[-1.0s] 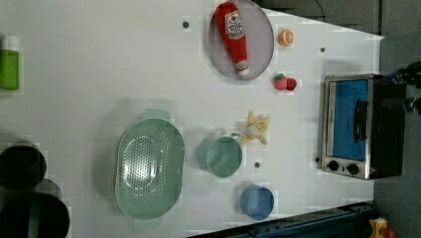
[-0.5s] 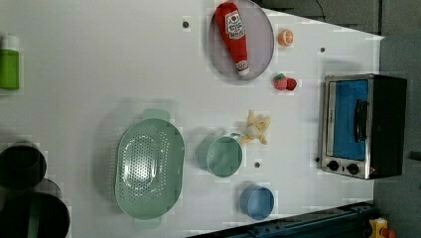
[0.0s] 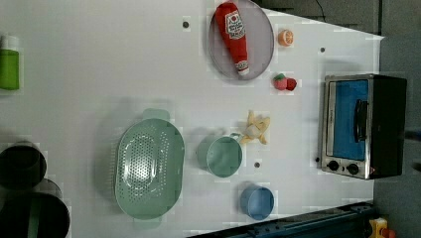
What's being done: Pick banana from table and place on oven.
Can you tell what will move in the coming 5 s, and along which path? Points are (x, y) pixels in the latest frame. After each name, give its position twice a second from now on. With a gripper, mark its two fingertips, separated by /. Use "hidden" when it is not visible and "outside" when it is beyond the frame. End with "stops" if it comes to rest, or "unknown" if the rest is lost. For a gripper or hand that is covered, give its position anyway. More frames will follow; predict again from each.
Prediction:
peeled banana toy: (255, 129) (255, 129) (256, 129) (257, 130) (258, 130) (281, 125) (342, 110) (403, 95) (414, 116) (415, 132) (395, 134)
black robot gripper: outside outside (277, 121)/(293, 142) (268, 122)/(280, 139) (259, 124)/(266, 137) (276, 119)/(280, 131) (340, 103)/(343, 116) (405, 87)/(407, 101) outside (414, 127)/(418, 140) (398, 125)/(411, 142)

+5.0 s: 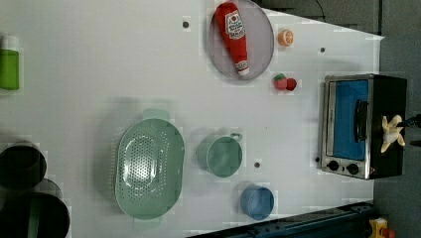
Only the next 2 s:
black robot gripper: (397, 125)/(410, 143) (414, 114)/(419, 136) outside outside (359, 109)/(378, 138)

